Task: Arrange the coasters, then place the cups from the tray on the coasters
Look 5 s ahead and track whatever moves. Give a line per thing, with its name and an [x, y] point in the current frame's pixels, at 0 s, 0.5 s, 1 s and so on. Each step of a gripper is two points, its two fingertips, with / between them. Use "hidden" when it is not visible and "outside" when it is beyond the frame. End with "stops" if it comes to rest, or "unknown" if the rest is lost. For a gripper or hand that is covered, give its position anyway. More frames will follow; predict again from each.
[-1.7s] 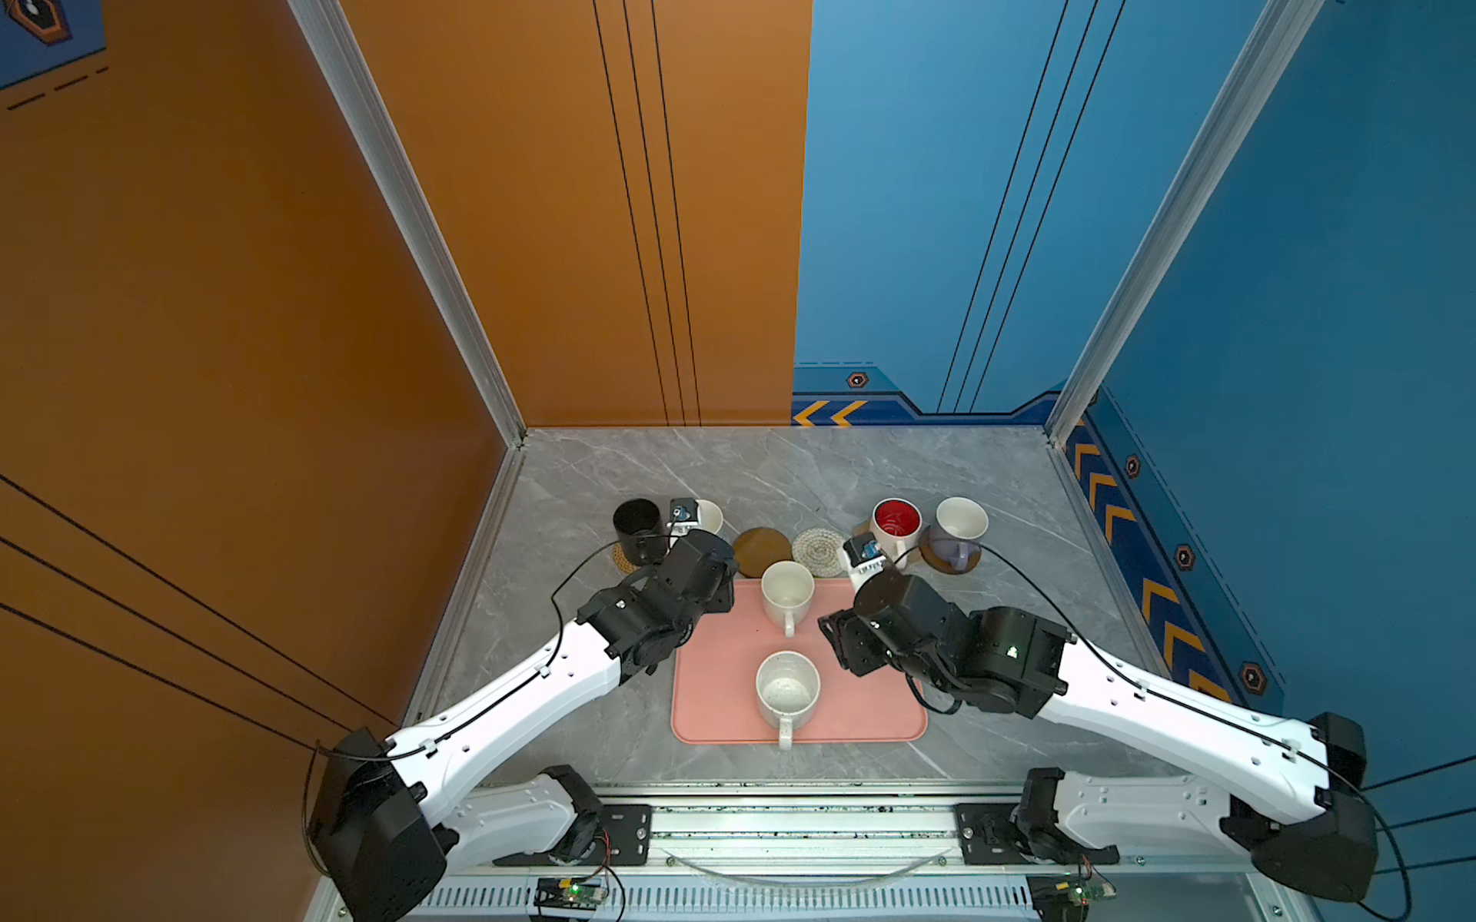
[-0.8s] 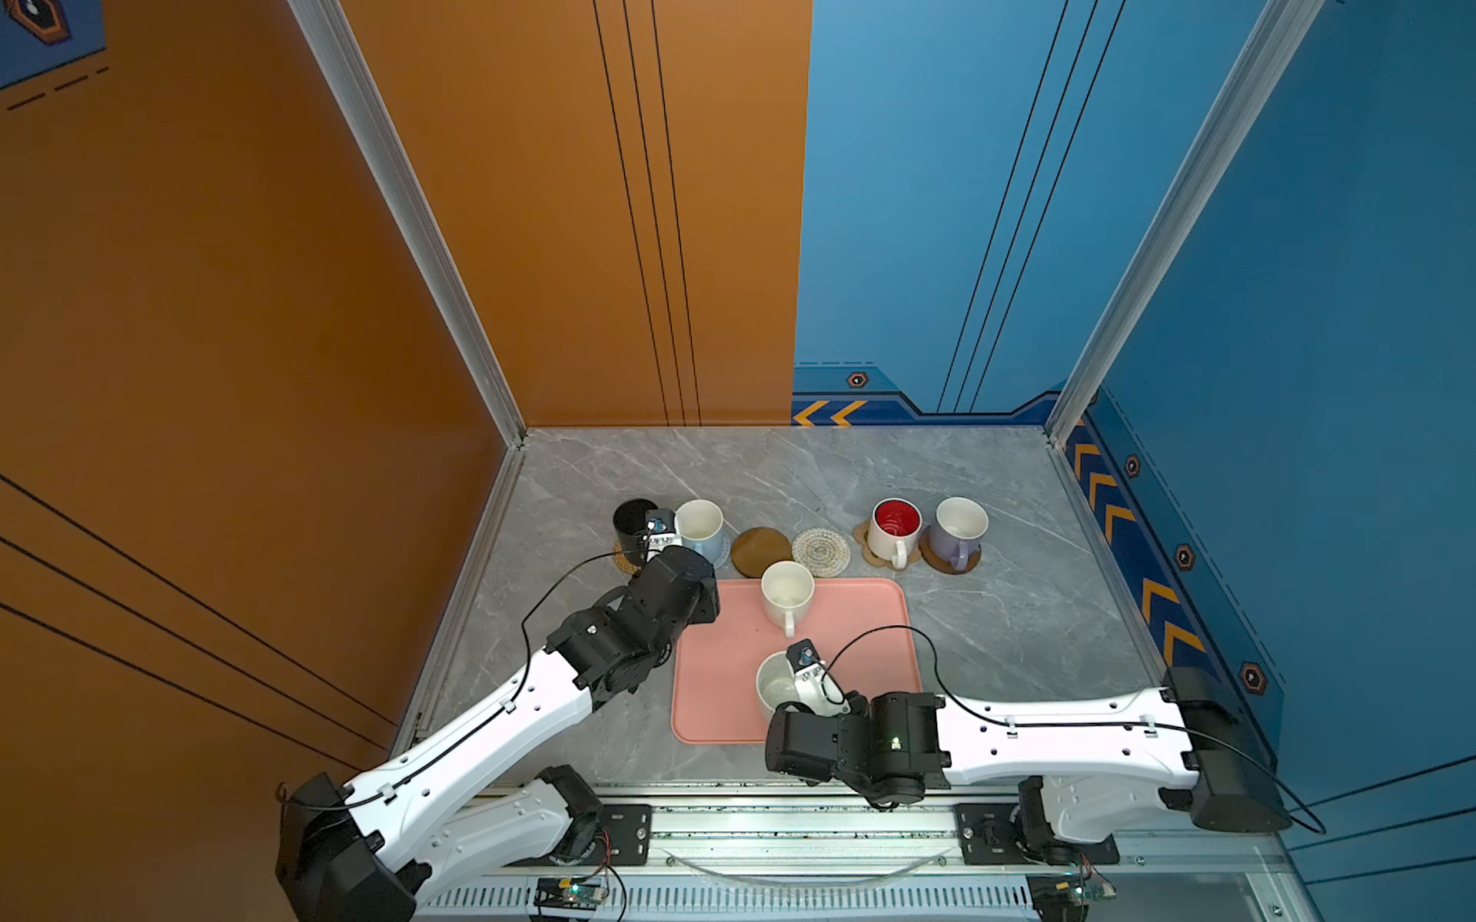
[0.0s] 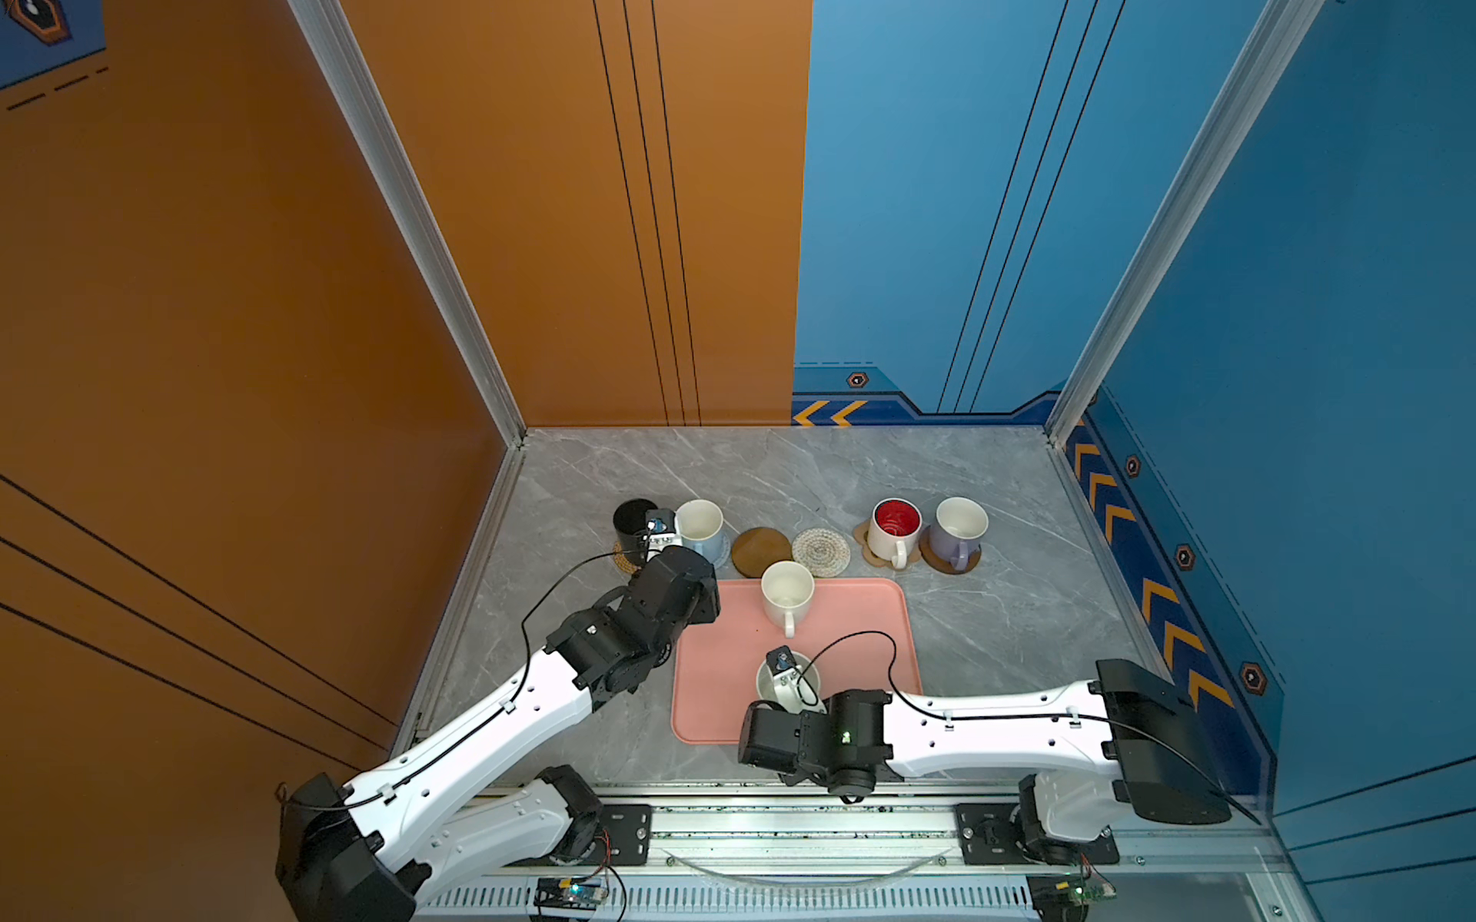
wide white speckled mug: [786, 694] [786, 694] [786, 694] [785, 691] [784, 689] [788, 690] [798, 693] [837, 672] [873, 637] [867, 599] [851, 572]
robot's right gripper: [779, 741]/[817, 722] [789, 737]/[824, 721] [791, 734]/[815, 723] [799, 730]/[809, 725] [800, 728]/[807, 724] [810, 735]/[818, 730] [818, 734]/[825, 730] [859, 734]/[867, 730] [887, 678]/[895, 676] [886, 632]/[894, 631] [861, 602]/[869, 601]

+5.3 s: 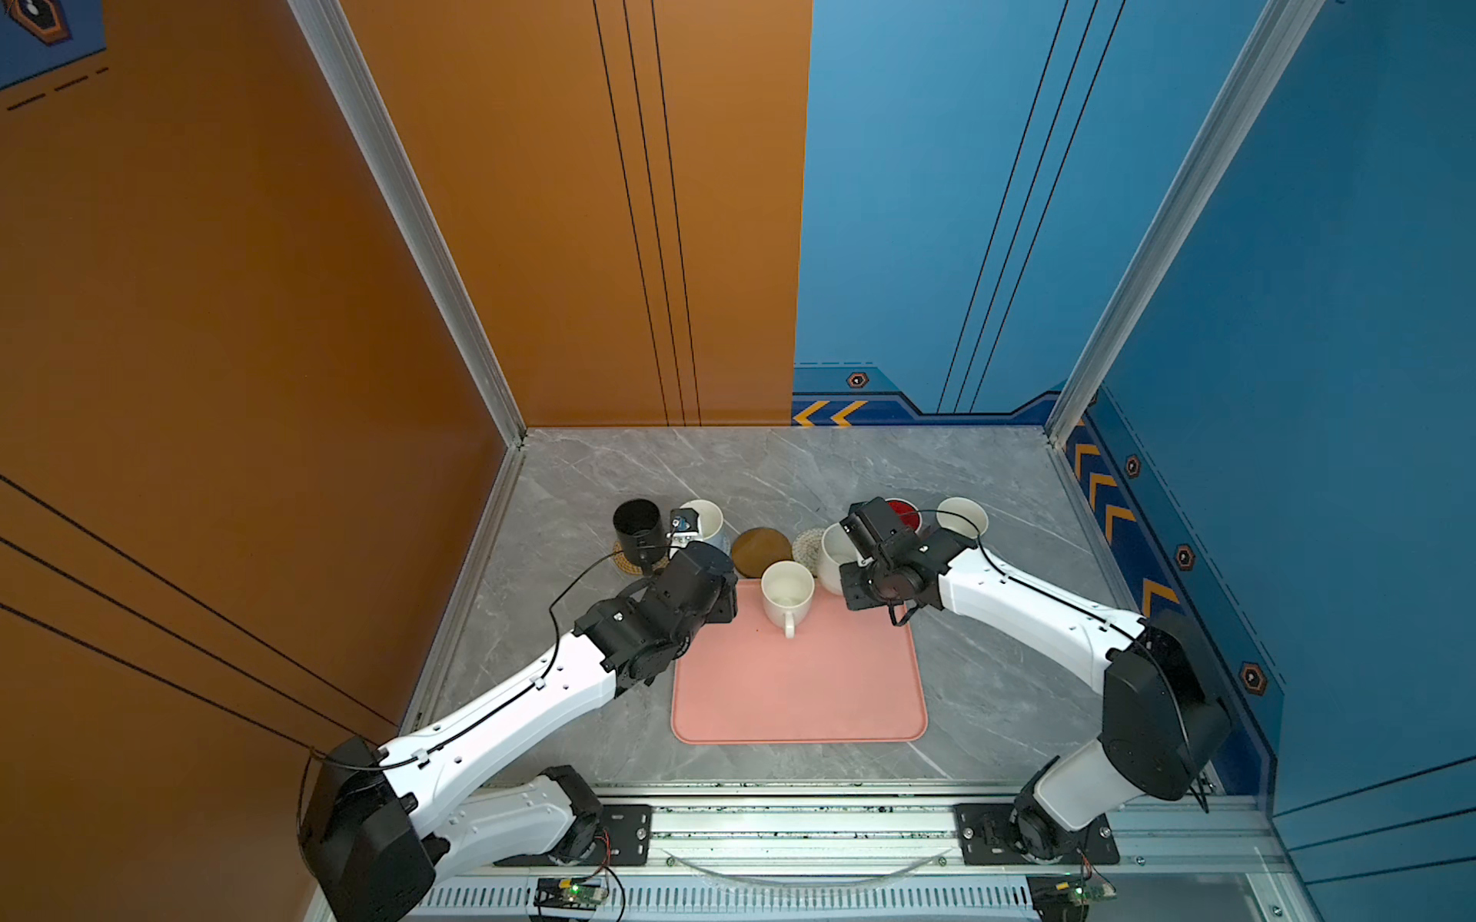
wide white speckled mug: [842, 560] [833, 547] [827, 541] stops
robot's left gripper: [692, 575]/[730, 574] [692, 575]/[731, 574] [693, 576]/[731, 575] [692, 576]/[731, 574] [692, 575]/[731, 574] [692, 575]/[731, 574] [692, 575]/[731, 574] [703, 579]/[741, 579] [747, 604]/[785, 609] [771, 608]/[809, 612] [779, 614]/[815, 618]
robot's right gripper: [854, 587]/[862, 586] [846, 573]/[853, 572] [839, 567]/[846, 565] [835, 562]/[842, 561] [835, 559]/[842, 558] [834, 558]/[841, 557] [825, 560]/[845, 556] [832, 550]/[862, 546] [856, 514]/[893, 513] [883, 528]/[920, 530] [889, 525]/[926, 529]

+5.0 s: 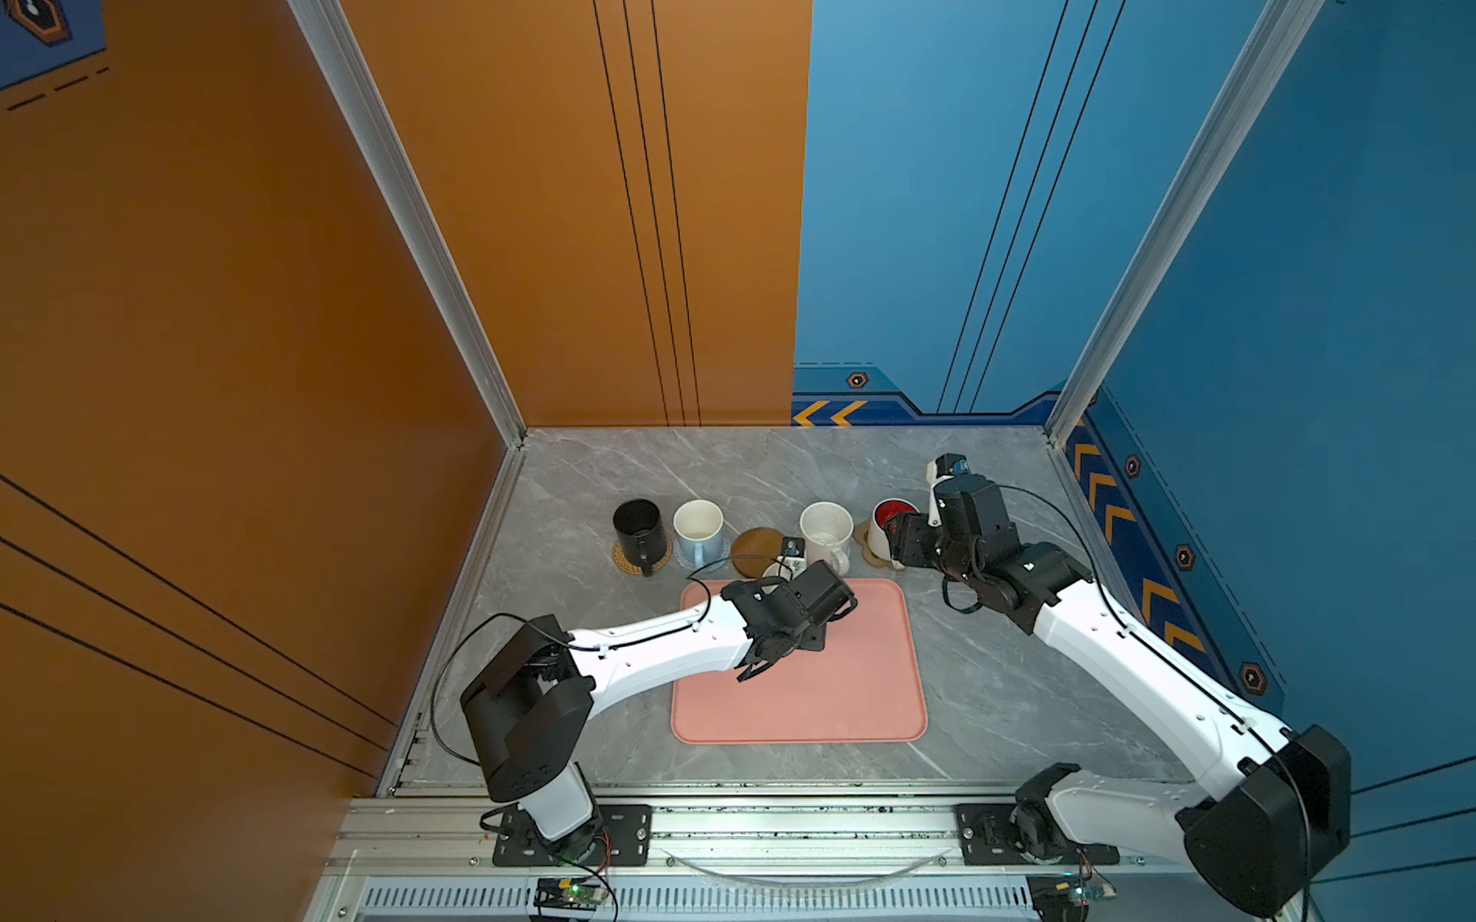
tapered cream mug: [786, 597] [786, 597] [786, 597] [776, 581] [765, 564] [756, 549] [754, 539] stops
robot's left gripper: [779, 614]/[815, 618] [781, 620]/[810, 623] [786, 624]/[798, 625] [786, 624]/[793, 624] [767, 610]/[774, 610] [755, 569]/[762, 569] [750, 559]/[757, 560] [758, 559]/[765, 559] stops

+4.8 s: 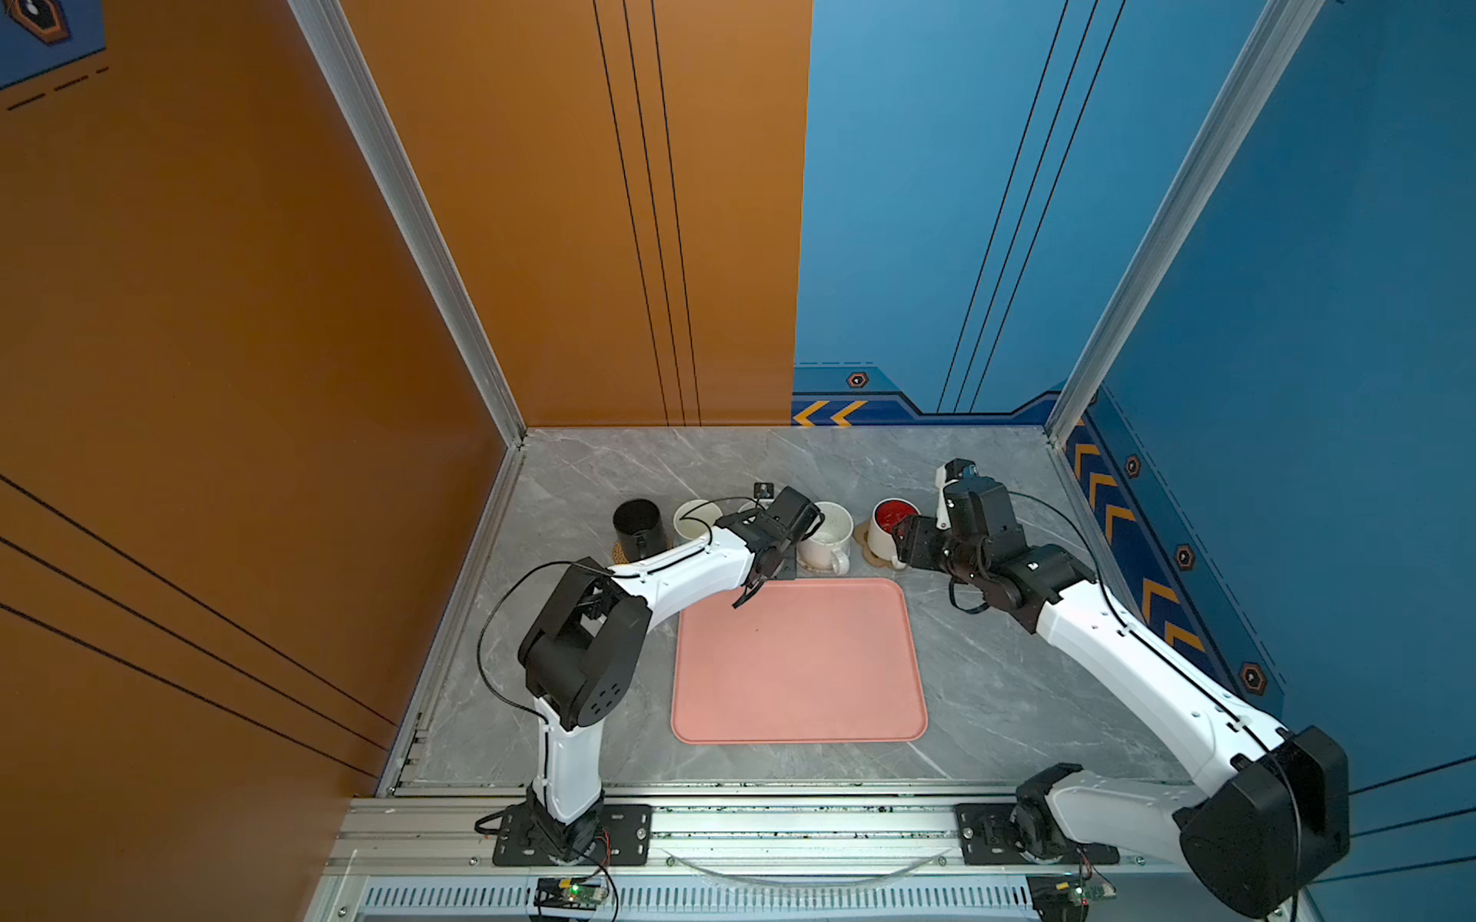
robot's left gripper: [755, 558]/[771, 558] [751, 552]/[773, 551] [723, 542]/[757, 542] [640, 551]/[703, 553] [586, 575]/[648, 571] [558, 574]/[619, 564] [555, 578]/[614, 567] [556, 570]/[614, 560] stops
robot's right gripper: [896, 530]/[932, 535] [897, 530]/[933, 535] [907, 529]/[947, 535] [926, 535]/[987, 541] [957, 553]/[1018, 562] [958, 550]/[1017, 557] [948, 546]/[1004, 549] stops

